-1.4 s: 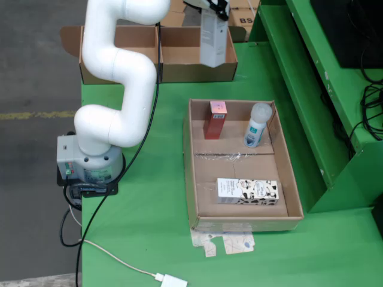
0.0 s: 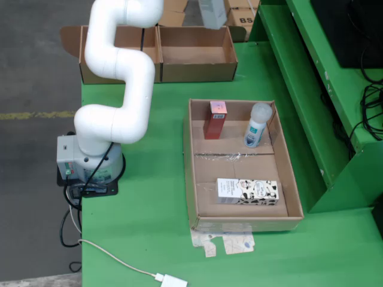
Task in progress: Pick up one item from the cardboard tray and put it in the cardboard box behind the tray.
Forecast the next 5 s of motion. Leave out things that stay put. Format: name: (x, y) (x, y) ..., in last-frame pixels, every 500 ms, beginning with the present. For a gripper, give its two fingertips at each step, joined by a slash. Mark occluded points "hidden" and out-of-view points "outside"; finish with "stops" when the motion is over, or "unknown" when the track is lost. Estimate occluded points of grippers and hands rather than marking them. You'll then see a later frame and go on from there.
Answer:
white rectangular carton: (212, 4) (220, 27) (219, 29) (211, 25) (202, 22) (203, 30) (208, 45) stops
black robot gripper: outside (206, 5)/(227, 8) (206, 8)/(227, 9) (196, 6)/(217, 6) (186, 5)/(206, 2) (187, 14)/(208, 10) (193, 35)/(212, 30) stops

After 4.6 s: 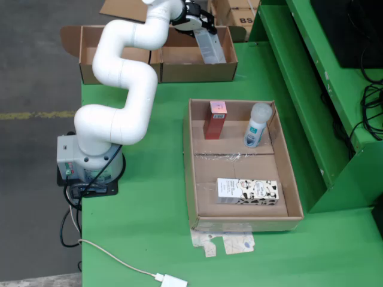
white rectangular carton: (209, 45) (208, 46) (200, 45) (200, 45) (200, 45) (200, 45) (200, 45) (200, 45) (200, 45) (186, 55) (186, 55)
black robot gripper: (195, 36)/(214, 32) (194, 36)/(215, 32) (183, 35)/(220, 27) (181, 35)/(221, 26) (181, 35)/(221, 26) (181, 35)/(221, 26) (181, 35)/(221, 26) (181, 35)/(221, 26) (183, 26)/(221, 17) outside outside

